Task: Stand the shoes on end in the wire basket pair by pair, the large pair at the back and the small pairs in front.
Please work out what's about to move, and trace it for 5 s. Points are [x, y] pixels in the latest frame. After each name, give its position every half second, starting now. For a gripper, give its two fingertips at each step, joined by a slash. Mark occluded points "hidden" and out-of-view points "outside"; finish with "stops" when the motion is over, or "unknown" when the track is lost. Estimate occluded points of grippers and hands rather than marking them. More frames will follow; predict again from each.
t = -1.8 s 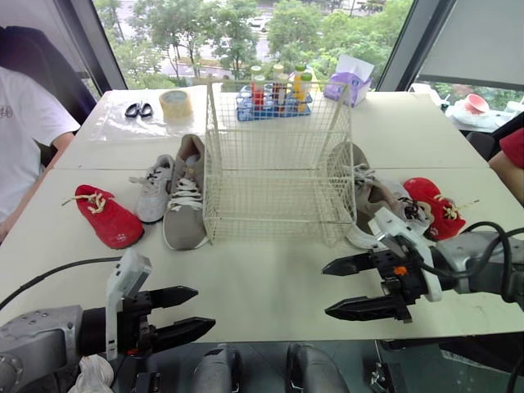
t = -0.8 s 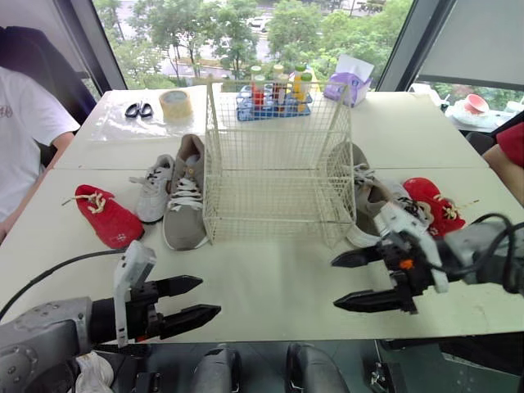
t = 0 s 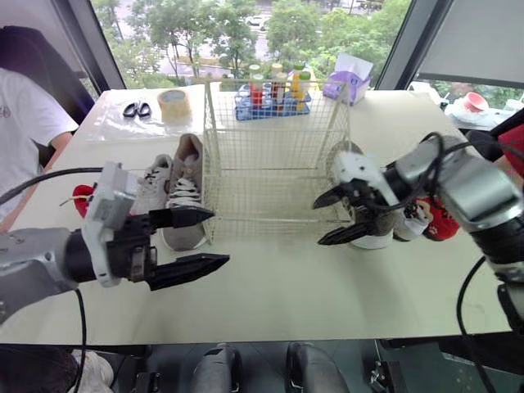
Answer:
white wire basket: [277, 163] [276, 164] [273, 157] [275, 156] [273, 156] [273, 156] [273, 156] [267, 155] stops
large gray sneaker: [362, 196] [362, 196] [362, 196] [362, 196] [358, 196] [358, 196] [358, 193] [458, 29] [330, 32] [242, 39] [209, 40]
small white sneaker: [404, 210] [402, 210] [402, 210] [402, 210] [398, 210] [398, 210] [398, 210] [379, 193] stops
left gripper: [215, 214]/[230, 258] [222, 217]/[241, 260] [225, 211]/[243, 251] [228, 207]/[245, 240] [249, 210]/[279, 234] [250, 230]/[278, 255] [240, 233]/[264, 258] [209, 178]/[220, 180] [142, 67]/[153, 71] [114, 6]/[126, 8] [127, 18]/[138, 11]
right gripper: [312, 207]/[317, 242] [321, 221]/[317, 233] [320, 208]/[316, 219] [342, 135]/[329, 163] [420, 178]/[381, 180] [385, 200]/[352, 206] [377, 200]/[368, 201] [484, 34]/[467, 39] [386, 15]/[374, 31] [317, 10]/[309, 35] [329, 16]/[313, 35]

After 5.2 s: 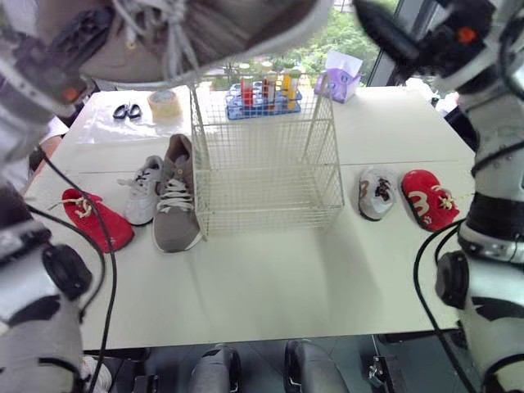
large gray sneaker: [182, 25] [165, 18] [216, 37] [237, 44] [261, 48] [286, 51] [311, 53] [311, 61] [311, 59] [289, 71] [276, 94]
left gripper: [105, 18]/[113, 9] [119, 39]/[118, 27] [159, 72]/[161, 62] [172, 84]/[176, 76] [174, 112]/[187, 109] [173, 143]/[196, 146] [173, 175]/[205, 183] [174, 183]/[208, 193] [181, 186]/[215, 196] [182, 190]/[215, 199] [183, 191]/[216, 201]
right gripper: [393, 0]/[355, 0] [295, 29]/[284, 24] [277, 16]/[267, 4] [277, 20]/[270, 8] [290, 25]/[283, 19] [305, 32]/[298, 31] [320, 38]/[313, 43] [314, 69]/[305, 76] [320, 55]/[312, 61] [303, 68]/[294, 78] [329, 54]/[313, 79]

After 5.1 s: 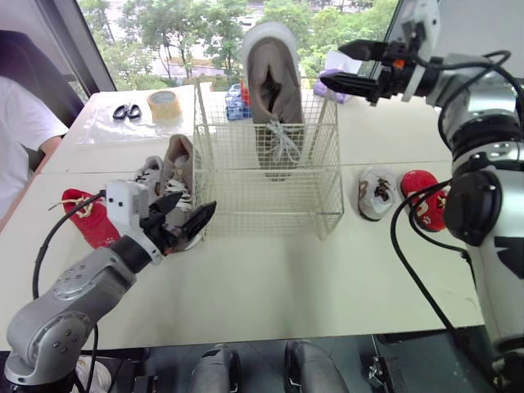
white wire basket: [267, 159] [265, 159] [267, 159] [265, 159] [274, 158] [279, 159] [281, 157] [288, 157] stops
large gray sneaker: [274, 99] [270, 101] [273, 100] [269, 101] [280, 100] [284, 99] [288, 98] [299, 99] [303, 99] [308, 104] [326, 105]
large gray sneaker: [178, 196] [176, 196] [178, 196] [175, 196] [182, 194] [178, 176] [163, 62] [202, 16] [237, 40] [240, 66] [250, 81]
small white sneaker: [377, 193] [375, 193] [377, 193] [374, 193] [383, 196] [385, 197] stops
small white sneaker: [145, 191] [145, 191] [145, 191] [142, 191] [148, 189] [150, 187] [152, 183] [159, 180] [159, 180] hidden hidden
left gripper: [183, 192]/[217, 201] [151, 155]/[185, 165] [150, 133]/[186, 146] [162, 139]/[165, 142] [181, 160]/[185, 155] [173, 147]/[177, 140] [125, 67]/[130, 57] outside [220, 17]/[217, 6] [219, 50]/[211, 32] [232, 69]/[231, 55]
right gripper: [337, 49]/[319, 79] [343, 51]/[329, 84] [299, 70]/[267, 105] [297, 161]/[297, 210] [293, 173]/[285, 218] [305, 160]/[290, 202] [316, 142]/[299, 181] [323, 123]/[305, 159] [329, 117]/[308, 152] [331, 119]/[310, 155] [330, 129]/[309, 162]

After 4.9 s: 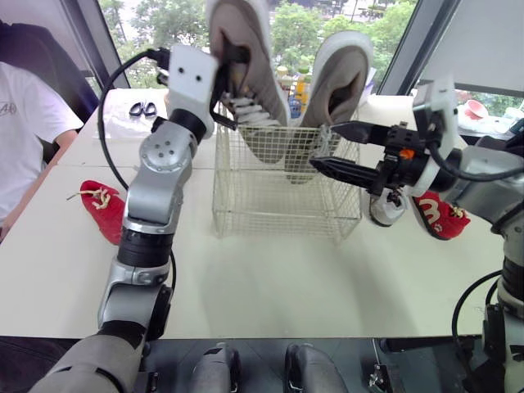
white wire basket: [288, 159] [285, 160] [287, 160] [283, 161] [283, 161] [282, 160] [280, 160] stops
large gray sneaker: [326, 106] [324, 104] [327, 106] [322, 106] [322, 106] [320, 104] [319, 102] stops
large gray sneaker: [249, 78] [253, 93] [258, 100] [252, 102] [252, 102] [249, 100] stops
small white sneaker: [388, 200] [386, 199] [388, 200] [385, 198] [386, 198] [408, 164] [411, 128] [343, 91] [275, 54] [219, 19] [187, 6]
small white sneaker: hidden hidden [160, 183] [157, 184] [159, 185] [157, 185] [156, 185] [152, 186] stops
left gripper: [236, 64]/[229, 47] [216, 92]/[239, 91] [180, 107]/[206, 115] [243, 219]/[259, 238] [252, 233]/[277, 265] [231, 208]/[253, 233] [212, 175]/[231, 192] [200, 105]/[216, 112] [188, 35]/[201, 32] [154, 2]/[163, 0] [139, 0]/[141, 0]
right gripper: [330, 128]/[309, 161] [332, 132]/[310, 164] [368, 124]/[345, 146] [438, 179]/[403, 178] [412, 205]/[377, 203] [424, 172]/[397, 173] [423, 136]/[402, 143] [372, 86]/[353, 118] [322, 36]/[304, 93] [321, 5]/[292, 79] [333, 0]/[312, 27]

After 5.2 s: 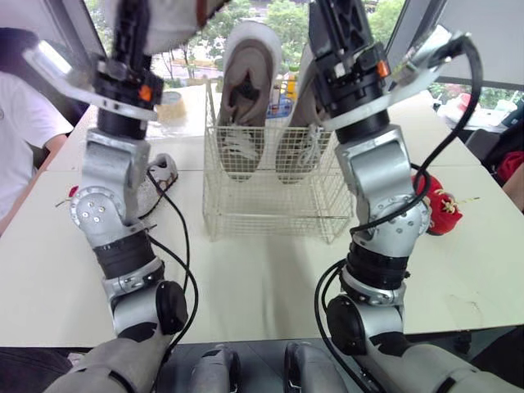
large gray sneaker: [316, 104] [316, 104] [316, 104] [316, 104] [316, 104] [317, 103] [317, 103] [320, 102] [325, 102] [324, 99] [329, 100]
large gray sneaker: [246, 100] [245, 100] [245, 100] [246, 100] [247, 100] [248, 100] [248, 99] [251, 99] [255, 98] [254, 95] [260, 95]
small white sneaker: [176, 4] [231, 22] [223, 22] [299, 21] [342, 39] [334, 85] [326, 131] [323, 159] [327, 158] [328, 156] [332, 157]
small white sneaker: [150, 186] [150, 186] [150, 186] hidden hidden hidden hidden [151, 185] [154, 184] [151, 176] [155, 128]
left gripper: [138, 0]/[137, 0] [189, 29]/[194, 15] [185, 25]/[190, 11] [188, 99]/[211, 96] [187, 147]/[221, 150] [180, 153]/[214, 158] [174, 159]/[206, 166] [157, 152]/[180, 159] [140, 139]/[144, 143] [167, 162]/[171, 170] [159, 121]/[164, 126]
right gripper: [336, 0]/[321, 0] [304, 0]/[289, 0] [300, 0]/[287, 0] [366, 0]/[353, 0] [400, 8]/[389, 13] [386, 29]/[378, 47] [373, 50]/[367, 81] [344, 108]/[345, 150] [304, 198]/[313, 247] [304, 196]/[305, 244] [310, 188]/[309, 234]

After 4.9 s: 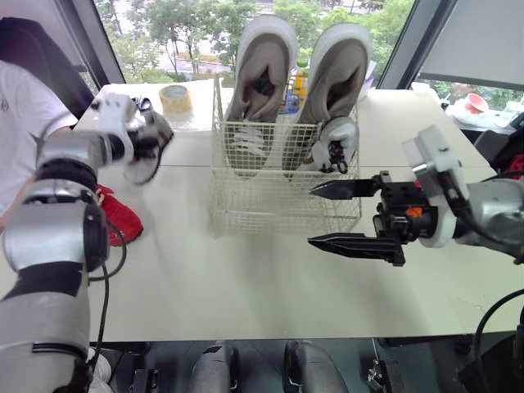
large gray sneaker: [328, 100] [332, 102] [335, 103] [337, 104] [338, 104] [339, 103] [338, 104] [337, 104] [336, 105] [330, 107] [325, 107]
large gray sneaker: [259, 94] [264, 97] [267, 98] [269, 99] [271, 100] [272, 99] [273, 100] [273, 100] [273, 102] [269, 104] [264, 105]
small white sneaker: [149, 146] [177, 57] [243, 96] [284, 118] [285, 115] [286, 110] [283, 128] [279, 146] [277, 157] [273, 159] [269, 160]
left gripper: [157, 139]/[160, 147] [165, 47]/[183, 39] [226, 91]/[252, 96] [264, 116]/[294, 129] [266, 113]/[295, 126] [263, 108]/[291, 121] [246, 105]/[278, 122] [229, 101]/[266, 123] [224, 134]/[255, 155] [244, 204]/[262, 226] [262, 232]/[278, 262]
right gripper: [309, 192]/[307, 240] [314, 175]/[316, 213] [328, 187]/[330, 224] [337, 194]/[338, 230] [336, 194]/[335, 231] [335, 189]/[333, 225] [345, 173]/[342, 203] [356, 156]/[352, 182] [414, 167]/[394, 182] [486, 211]/[444, 211] [478, 229]/[436, 224]

